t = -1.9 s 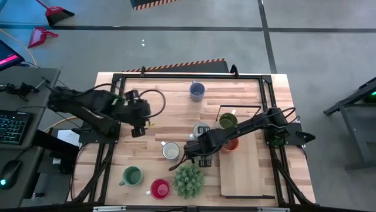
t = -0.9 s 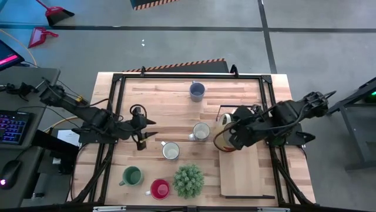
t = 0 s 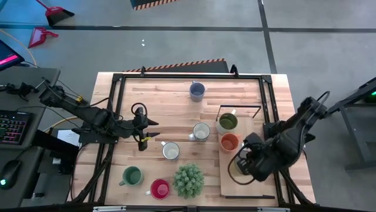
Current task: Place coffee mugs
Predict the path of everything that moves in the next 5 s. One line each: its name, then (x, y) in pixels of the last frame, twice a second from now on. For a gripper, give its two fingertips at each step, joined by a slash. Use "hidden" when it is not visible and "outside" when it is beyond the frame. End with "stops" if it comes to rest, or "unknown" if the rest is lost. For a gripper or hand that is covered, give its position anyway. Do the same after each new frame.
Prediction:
cream mug with dark rim: (241, 164) (237, 177) (234, 179) (232, 180) (231, 180) (231, 180) (231, 180) (231, 179) (230, 177) (230, 174) (230, 170)
robot's right gripper: (249, 159)/(249, 159) (243, 174)/(243, 174) (242, 178)/(242, 178) (240, 180)/(240, 180) (239, 178)/(242, 177) (240, 175)/(245, 173) (235, 179)/(239, 177) (236, 182)/(238, 181) (234, 175)/(234, 175) (230, 171)/(230, 171) (230, 169)/(230, 169)

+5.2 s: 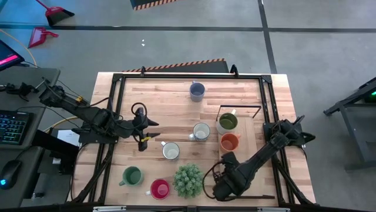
cream mug with dark rim: (230, 168) (230, 165) (230, 165) (231, 165) (231, 166) (232, 166) (233, 165) (233, 164) stops
robot's right gripper: (234, 169)/(234, 169) (231, 164)/(231, 164) (230, 162)/(230, 162) (227, 165)/(227, 165) (222, 181)/(222, 181) (224, 185)/(224, 185) (228, 179)/(228, 179) (227, 174)/(227, 174) (232, 182)/(232, 182) (233, 179)/(233, 179) (233, 179)/(233, 179)

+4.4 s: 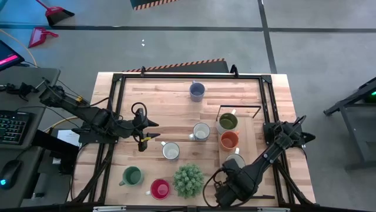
cream mug with dark rim: (234, 163) (234, 162) (234, 161) (233, 160) (232, 158) (232, 157) stops
robot's left gripper: (159, 126)/(160, 134) (159, 126)/(160, 134) (159, 126)/(160, 134) (159, 126)/(160, 134) (159, 126)/(160, 134) (159, 126)/(160, 134) (159, 126)/(160, 134) (159, 127)/(160, 135) (159, 128)/(160, 136) (163, 119)/(165, 128) (171, 105)/(174, 112)
robot's right gripper: (235, 181)/(235, 181) (231, 176)/(231, 176) (235, 179)/(235, 179) (231, 173)/(231, 173) (230, 171)/(230, 171) (232, 171)/(232, 171) (229, 168)/(229, 168) (220, 176)/(220, 176) (191, 145)/(191, 145) (233, 98)/(233, 98) (260, 79)/(260, 79)

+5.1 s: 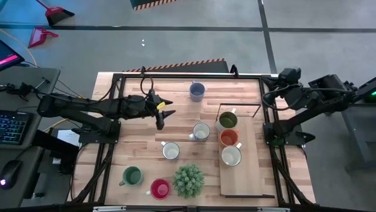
robot's left gripper: (173, 103)/(176, 110) (175, 100)/(178, 107) (182, 96)/(183, 103) (195, 87)/(196, 93) (196, 89)/(198, 94) (194, 90)/(196, 95) (194, 89)/(196, 94) (196, 89)/(198, 94) (196, 89)/(197, 94) (194, 89)/(195, 94) (195, 92)/(196, 98)
robot's right gripper: (263, 78)/(263, 78) (255, 93)/(255, 93) (243, 113)/(243, 113) (244, 107)/(244, 107) stops

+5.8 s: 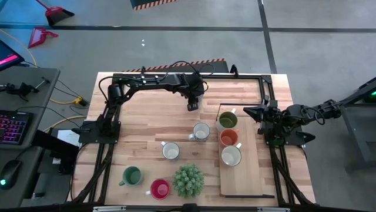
blue mug: (197, 91) (197, 91) (198, 88) (205, 84) (202, 111) (203, 134) (207, 146) (207, 151) (205, 154) (204, 157) (205, 159)
robot's left gripper: (197, 96)/(198, 101) (200, 95)/(201, 99) (198, 95)/(198, 95) (205, 87)/(205, 88) (200, 114)/(200, 114) (199, 146)/(199, 146) (207, 162)/(207, 162) (211, 165)/(211, 165) (208, 164)/(208, 164) (206, 165)/(206, 165) (207, 167)/(207, 167)
robot's right gripper: (243, 109)/(243, 109) (243, 110)/(243, 110) (242, 110)/(242, 110) (242, 111)/(242, 111) (242, 112)/(242, 112) (242, 113)/(242, 113) (241, 114)/(241, 114) (241, 117)/(241, 117) (240, 119)/(240, 119) (240, 120)/(240, 120) (241, 123)/(241, 123)

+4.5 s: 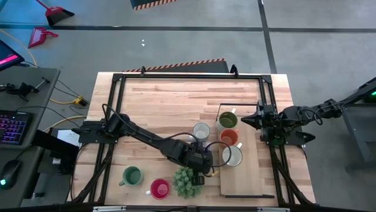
robot's left gripper: (206, 165)/(206, 165) (207, 167)/(207, 167) (205, 168)/(205, 168) (206, 167)/(206, 170) (207, 164)/(207, 172) (193, 153)/(193, 161) (155, 131)/(154, 138) (147, 127)/(147, 134) (153, 131)/(152, 138) (153, 129)/(153, 135) (157, 132)/(156, 137)
robot's right gripper: (240, 120)/(240, 120) (241, 123)/(241, 123) (241, 123)/(241, 123) (241, 124)/(241, 124) (241, 125)/(241, 125) (241, 124)/(241, 124) (243, 119)/(243, 119) (237, 114)/(237, 114) (226, 120)/(226, 116) (212, 135)/(213, 130) (203, 136)/(204, 132)

